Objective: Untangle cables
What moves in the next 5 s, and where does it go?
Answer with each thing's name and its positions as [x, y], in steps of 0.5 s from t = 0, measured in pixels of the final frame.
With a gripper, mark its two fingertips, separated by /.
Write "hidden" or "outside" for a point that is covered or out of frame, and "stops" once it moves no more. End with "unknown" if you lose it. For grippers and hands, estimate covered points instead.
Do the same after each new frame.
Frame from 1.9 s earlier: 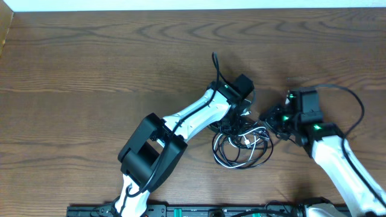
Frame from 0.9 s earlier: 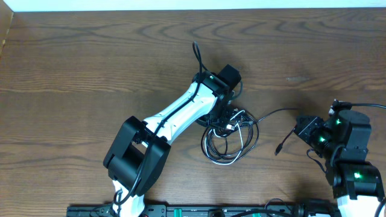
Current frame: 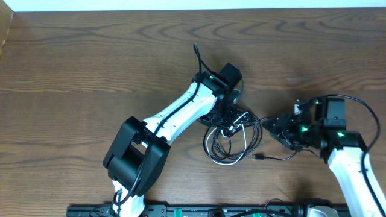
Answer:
black cable: [239, 140] [240, 142] [244, 145] [246, 134] [244, 125] [226, 125] [220, 123] [219, 124] stops
white cable: [228, 138] [230, 142] [235, 145] [242, 131] [241, 122] [213, 127] [204, 125] [203, 127] stops
robot's left gripper: [224, 126]/[225, 127] [229, 129]/[230, 129] [232, 132]/[233, 132] [217, 132]/[218, 133] [207, 126]/[208, 126] [204, 101]/[205, 101] [196, 95]/[212, 100] [208, 105]/[221, 109] [219, 114]/[232, 119] [217, 114]/[228, 118] [216, 119]/[219, 120]
robot's right gripper: [263, 124]/[271, 132] [245, 118]/[252, 125] [243, 121]/[243, 121] [256, 110]/[256, 110] [279, 107]/[279, 107] [280, 123]/[280, 123] [275, 126]/[279, 129] [275, 129]/[281, 132] [276, 129]/[284, 133] stops

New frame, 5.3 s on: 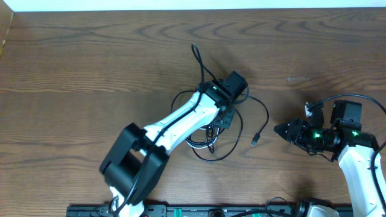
black cable: [216, 123] [229, 115] [241, 114] [246, 113] [239, 113] [236, 122] [238, 124] [239, 125] [231, 125] [220, 124] [188, 123]
white cable: [203, 129] [221, 118] [235, 116] [243, 109] [241, 94] [239, 106] [242, 106] [246, 106] [236, 107] [224, 107] [200, 107]
robot's left gripper: [217, 119]/[218, 119] [228, 97]/[229, 97] [242, 99]/[243, 99] [250, 91]/[251, 92] [246, 86]/[248, 87] [241, 93]/[243, 93] [248, 97]/[249, 98] [254, 101]/[255, 101] [251, 97]/[252, 98] [188, 84]/[190, 85] [176, 77]/[177, 78]
robot's right gripper: [275, 128]/[286, 134] [267, 121]/[274, 123] [265, 120]/[271, 118] [254, 126]/[259, 124] [255, 127]/[256, 127] [246, 116]/[254, 111] [239, 109]/[247, 103] [227, 101]/[240, 95] [247, 104]/[258, 104] [281, 107]/[291, 110] [276, 103]/[296, 109]

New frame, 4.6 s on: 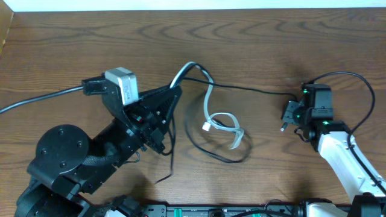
black cable: [208, 121] [183, 124] [191, 122] [199, 134] [201, 135] [212, 128] stops
white cable: [213, 105] [196, 107] [201, 108] [208, 112] [212, 115] [217, 117] stops
robot's left gripper: [178, 84]/[179, 85] [180, 72]/[181, 72] [203, 56]/[204, 56] [216, 76]/[217, 76] [212, 82]/[230, 84] [199, 81]/[226, 83] [160, 106]/[187, 105] [161, 114]/[185, 112] [174, 117]/[175, 117] [180, 105]/[195, 103] [199, 94]/[214, 93]
robot's right gripper: [286, 106]/[298, 110] [266, 103]/[287, 107] [252, 115]/[269, 114] [260, 123]/[282, 125] [262, 124]/[285, 125] [263, 123]/[286, 125] [266, 123]/[290, 126] stops

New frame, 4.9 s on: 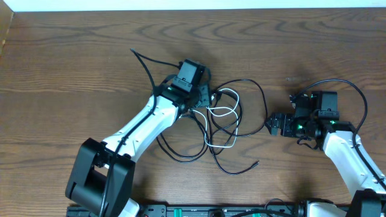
black cable: [212, 128] [212, 126] [211, 125] [210, 124] [208, 121] [208, 118] [208, 118] [208, 118] [207, 116] [206, 110] [197, 100]
white cable: [217, 117] [218, 120] [220, 122] [218, 123] [217, 123] [217, 119] [214, 114] [213, 112] [213, 112] [215, 107] [207, 95]
robot's left gripper: [195, 95]/[210, 94] [208, 105]/[222, 106] [194, 122]/[213, 123] [194, 122]/[206, 123] [203, 117]/[204, 117] [202, 103]/[203, 103] [190, 81]/[196, 81] [201, 85]/[217, 85] [206, 107]/[218, 108] [208, 94]/[209, 94] [181, 77]/[191, 76]

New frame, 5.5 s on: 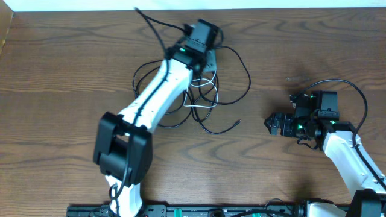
white cable: [198, 86] [197, 88] [197, 88] [197, 88] [196, 88] [196, 88] [195, 88] [195, 88] [195, 88] [192, 83] [189, 77]
robot's left gripper: [197, 62]/[209, 60] [205, 79]/[218, 80] [204, 81]/[218, 82] [205, 78]/[218, 80] [205, 72]/[217, 73] [202, 70]/[218, 71] [198, 74]/[213, 69] [199, 72]/[211, 66] [202, 74]/[204, 73] [201, 52]/[202, 52] [192, 18]/[194, 18]

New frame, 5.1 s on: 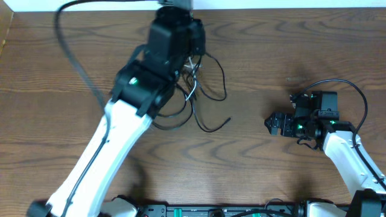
white cable: [188, 75] [188, 60] [184, 50] [180, 56] [214, 58] [256, 68] [278, 101] [270, 121] [273, 115] [274, 112] [274, 111]
robot's left gripper: [188, 15]/[190, 15] outside outside outside outside [291, 9]/[292, 9] [299, 70]/[300, 71] [276, 98]/[277, 98] [260, 99]/[286, 105] [215, 84]/[243, 87] [168, 87]/[197, 83]
robot's right gripper: [266, 122]/[290, 125] [266, 122]/[290, 125] [266, 122]/[290, 125] [267, 122]/[290, 125] [299, 128]/[324, 144] [301, 128]/[326, 145] [301, 127]/[326, 145] [300, 127]/[325, 144] [300, 127]/[324, 144] [285, 122]/[309, 132] [251, 108]/[274, 105]

